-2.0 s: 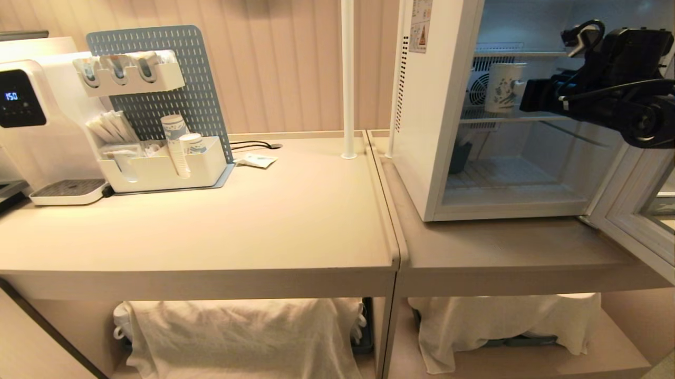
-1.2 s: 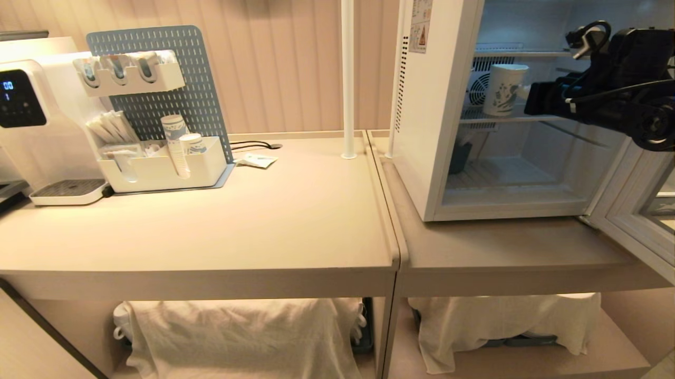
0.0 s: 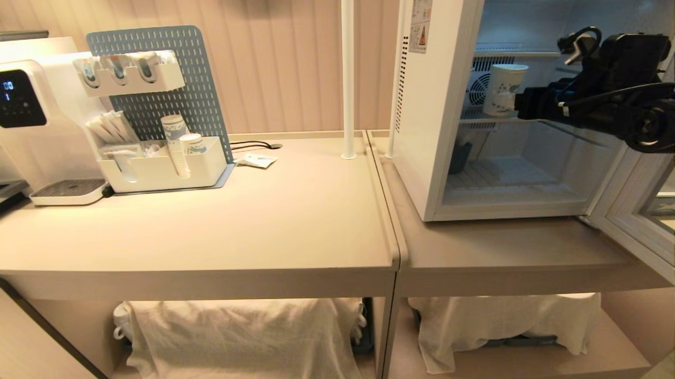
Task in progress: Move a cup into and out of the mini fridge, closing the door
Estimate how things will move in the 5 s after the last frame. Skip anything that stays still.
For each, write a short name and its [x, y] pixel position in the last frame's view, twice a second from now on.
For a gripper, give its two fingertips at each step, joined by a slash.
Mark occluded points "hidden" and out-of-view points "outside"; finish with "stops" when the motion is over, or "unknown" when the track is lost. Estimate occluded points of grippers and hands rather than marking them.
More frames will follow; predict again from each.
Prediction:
white paper cup with blue print: [505, 89] [505, 90] [506, 90] [508, 91] [522, 95] [559, 138] [622, 252] [672, 343] hidden hidden hidden
robot's right gripper: [489, 98]/[527, 94] [474, 96]/[513, 91] [473, 98]/[512, 93] [483, 97]/[503, 94] [488, 99]/[507, 96] [532, 120]/[555, 116] [648, 253]/outside outside outside outside outside

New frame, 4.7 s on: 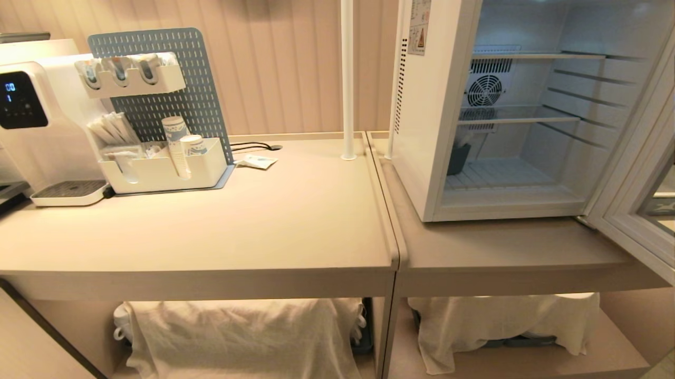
white-framed glass mini fridge door: [652, 168] [652, 168] [656, 181] [665, 202] hidden hidden hidden hidden hidden hidden hidden
robot's right gripper: outside outside outside outside outside outside outside outside outside [517, 184]/[537, 186] [460, 196]/[478, 192]

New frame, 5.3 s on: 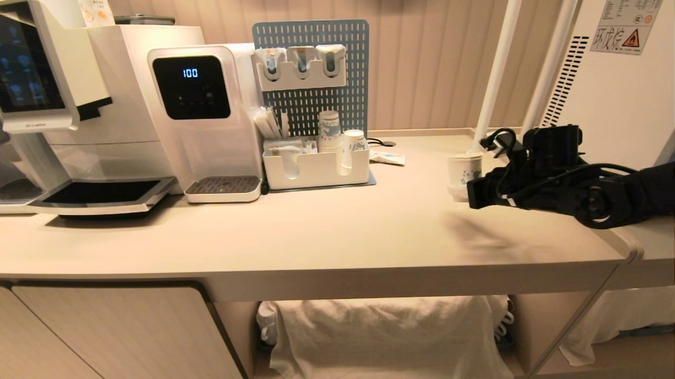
white paper cup with blue print: [464, 178] [455, 189] [456, 193] [457, 196] [457, 196] [457, 196] [457, 196] [457, 196] [457, 196] [456, 195] [454, 191]
robot's right gripper: [447, 190]/[464, 184] [438, 197]/[454, 191] [435, 200]/[454, 194] [436, 203]/[464, 194] [457, 200]/[492, 189] [515, 193]/[536, 186] [611, 232]/[612, 232] outside outside outside outside

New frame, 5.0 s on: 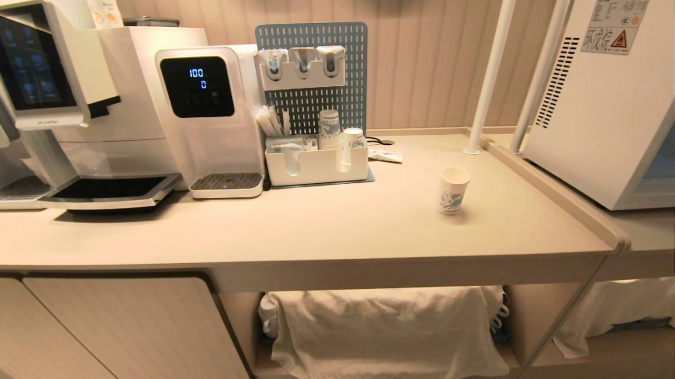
white paper cup with blue print: [454, 191] [441, 176] [424, 173] [392, 174] [353, 176] [315, 176] [278, 177] [241, 178] [203, 179] [175, 180] [156, 180]
white-framed glass mini fridge door: hidden hidden hidden hidden [658, 164] [650, 147] [637, 132] [619, 128] [600, 126] [573, 126] [553, 126]

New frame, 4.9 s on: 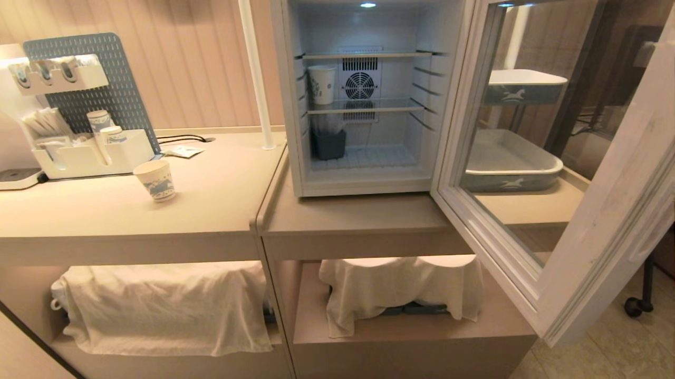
white-framed glass mini fridge door: [553, 126] [553, 126] [553, 126] [553, 126] [541, 129] [472, 129] [398, 116] [381, 103] [377, 98] stops
robot's right gripper: outside outside outside outside [632, 110]/[634, 111] [519, 110]/[521, 111] [468, 130]/[470, 131] [515, 118]/[517, 118] [518, 99]/[520, 99] [638, 137]/[640, 136] outside

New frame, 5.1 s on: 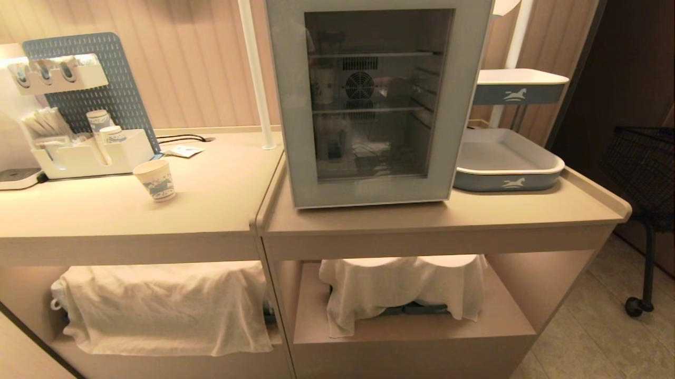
white paper cup with blue print: [156, 180] [156, 180] [156, 180] [155, 181] [135, 196] stops
robot's left gripper: outside outside outside outside outside outside outside outside [206, 69]/[208, 68] [222, 123]/[224, 122] [225, 105]/[226, 104]

